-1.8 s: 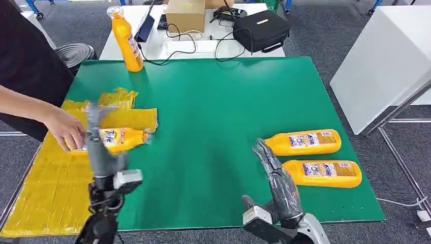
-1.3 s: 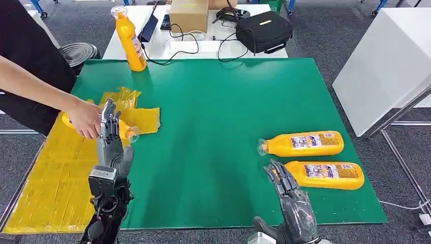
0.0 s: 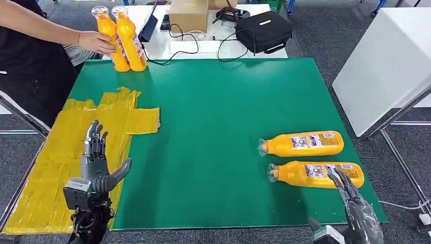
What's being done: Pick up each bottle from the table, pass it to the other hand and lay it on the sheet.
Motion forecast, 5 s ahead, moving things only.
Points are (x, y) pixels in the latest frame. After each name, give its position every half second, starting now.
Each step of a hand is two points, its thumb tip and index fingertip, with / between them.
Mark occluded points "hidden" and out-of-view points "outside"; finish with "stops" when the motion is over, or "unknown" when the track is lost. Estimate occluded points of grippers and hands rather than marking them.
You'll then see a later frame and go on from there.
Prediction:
left robot hand: (130, 159)/(96, 120) (131, 173)/(104, 132) (138, 168)/(110, 127) (141, 159)/(113, 119) (145, 150)/(118, 110) (141, 151)/(112, 111) (138, 147)/(110, 107) (135, 145)/(106, 107) (138, 141)/(109, 104) (143, 138)/(114, 101) (146, 136)/(118, 100)
right robot hand: (310, 219)/(329, 174) (319, 201)/(341, 163) (330, 214)/(352, 172) (335, 211)/(357, 170) (334, 207)/(355, 165) (315, 197)/(335, 156) (307, 192)/(327, 152) (301, 179)/(318, 143) (302, 177)/(318, 144) (300, 176)/(317, 145) (298, 176)/(315, 147)
human hand on the left: (111, 38)/(116, 49) (89, 63)/(97, 71) (55, 97)/(61, 104) (70, 87)/(76, 94) (68, 94)/(73, 101) (71, 93)/(76, 99) (66, 98)/(72, 104) (59, 102)/(64, 108) (60, 101)/(65, 107) (62, 99)/(67, 105) (62, 98)/(68, 105)

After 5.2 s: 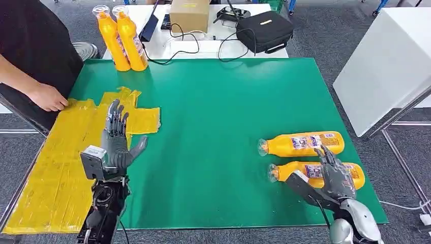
left robot hand: (146, 135)/(118, 99) (150, 132)/(122, 96) (144, 141)/(117, 104) (139, 150)/(113, 113) (133, 159)/(108, 122) (135, 151)/(109, 114) (136, 142)/(110, 107) (138, 135)/(112, 100) (150, 125)/(124, 89) (160, 113)/(135, 78) (162, 109)/(137, 75)
right robot hand: (297, 177)/(315, 149) (300, 181)/(317, 152) (303, 184)/(323, 151) (307, 188)/(328, 150) (311, 192)/(334, 149) (317, 191)/(335, 150) (323, 191)/(335, 152) (331, 202)/(338, 165) (312, 187)/(320, 154) (296, 175)/(304, 146) (294, 181)/(303, 152)
human hand on the left: (63, 98)/(68, 104) (61, 98)/(67, 104) (62, 98)/(67, 104) (62, 98)/(67, 104) (62, 98)/(67, 104) (63, 97)/(68, 103) (63, 96)/(69, 102) (64, 95)/(70, 101) (67, 93)/(73, 99) stops

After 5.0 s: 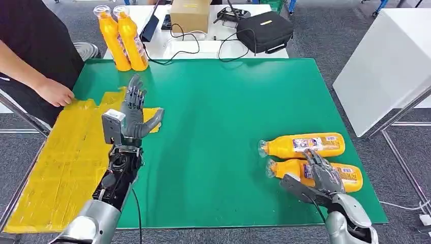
orange juice bottle: (317, 174) (329, 197) (338, 195) (346, 192) (333, 184) (305, 172) (283, 154) (257, 108) (227, 83) (204, 91) (185, 98)
left robot hand: (162, 109)/(137, 75) (162, 113)/(136, 80) (161, 108)/(135, 74) (161, 102)/(135, 69) (159, 103)/(134, 69) (156, 108)/(132, 73) (154, 110)/(134, 76) (163, 109)/(155, 77) (171, 107)/(168, 76) (176, 104)/(169, 76) (184, 103)/(172, 80)
right robot hand: (294, 181)/(303, 152) (304, 202)/(317, 175) (313, 198)/(327, 175) (322, 194)/(336, 175) (312, 189)/(327, 167) (289, 184)/(304, 154) (271, 170)/(287, 134) (247, 123)/(265, 91) (218, 99)/(238, 68) (197, 108)/(215, 77) (179, 118)/(194, 85)
human hand on the left: (69, 91)/(74, 97) (69, 90)/(75, 96) (69, 90)/(74, 96) (69, 90)/(74, 96) (67, 90)/(72, 97) (65, 91)/(70, 97) (63, 91)/(68, 98) (58, 95)/(64, 101) (56, 97)/(61, 104) (55, 98)/(61, 104) (51, 100)/(57, 106)

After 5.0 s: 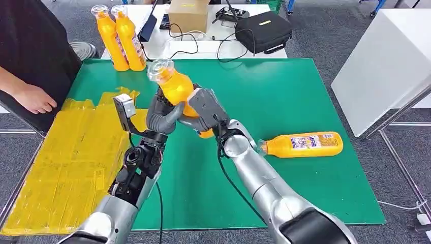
orange juice bottle: (185, 98) (188, 97) (182, 99) (175, 102) (170, 107) (168, 109) (164, 107) (147, 101) (128, 101) (122, 102) (114, 111)
left robot hand: (184, 103)/(172, 80) (184, 103)/(172, 79) (181, 105)/(171, 75) (177, 109)/(169, 73) (172, 115)/(168, 74) (170, 117)/(176, 88) (166, 117)/(174, 86) (162, 106)/(157, 80) (144, 113)/(130, 78) (142, 118)/(130, 81) (139, 120)/(133, 90)
right robot hand: (179, 118)/(194, 85) (182, 116)/(197, 83) (177, 118)/(191, 84) (171, 121)/(184, 88) (165, 126)/(176, 92) (164, 128)/(175, 95) (160, 129)/(172, 93) (160, 117)/(168, 80) (181, 96)/(183, 68) (188, 84)/(186, 61) (185, 82)/(182, 57)

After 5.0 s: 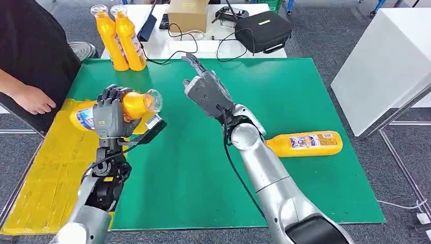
orange juice bottle: (114, 111) (114, 141) (112, 143) (117, 141) (100, 116) (63, 50) (86, 42) (90, 41) (94, 40) stops
orange juice bottle: (302, 145) (302, 145) (302, 145) (302, 145) (302, 145) (302, 145) (303, 145) (310, 145) (317, 145) stops
left robot hand: (139, 120)/(133, 90) (140, 146)/(133, 124) (143, 148)/(131, 117) (139, 129)/(122, 98) (94, 106)/(84, 79) (61, 106)/(72, 81) (63, 109)/(75, 84) (64, 112)/(75, 88) (64, 116)/(75, 92) (62, 118)/(73, 95) (60, 119)/(72, 97)
right robot hand: (185, 82)/(182, 57) (184, 84)/(179, 59) (185, 87)/(179, 63) (195, 95)/(191, 70) (215, 112)/(215, 88) (245, 154)/(251, 125) (256, 159)/(261, 129) (281, 155)/(289, 126) (307, 150)/(316, 123) (319, 148)/(326, 122) (330, 146)/(337, 121)
human hand on the left: (50, 100)/(55, 107) (50, 100)/(55, 107) (59, 109)/(57, 115) (84, 121)/(84, 142) (82, 108)/(83, 131) (53, 80)/(65, 89) (45, 94)/(59, 104) (32, 96)/(45, 107) (20, 98)/(32, 110) (16, 57)/(24, 72) (11, 15)/(15, 35)
human hand on the right: outside outside outside outside outside (51, 29)/(72, 26) (63, 22)/(71, 17) outside outside outside outside

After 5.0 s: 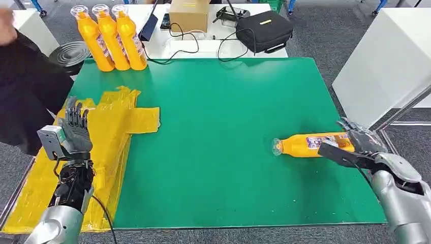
orange juice bottle: (318, 145) (318, 145) (318, 145) (318, 148) (303, 150) (294, 153) (294, 159) (275, 165) (251, 171) (251, 175) (253, 176)
left robot hand: (60, 119)/(72, 97) (57, 125)/(69, 102) (56, 125)/(69, 103) (58, 127)/(73, 104) (69, 118)/(85, 94) (75, 109)/(92, 84) (72, 105)/(87, 80) (73, 101)/(89, 75) (76, 96)/(93, 70) (79, 91)/(97, 64) (82, 86)/(100, 60)
right robot hand: (330, 146)/(337, 121) (310, 154)/(319, 130) (306, 158)/(315, 133) (305, 160)/(314, 136) (280, 158)/(287, 133) (255, 156)/(260, 136) (251, 158)/(255, 140) (234, 164)/(237, 143) (212, 171)/(215, 146) (211, 174)/(215, 148) (211, 175)/(218, 144)

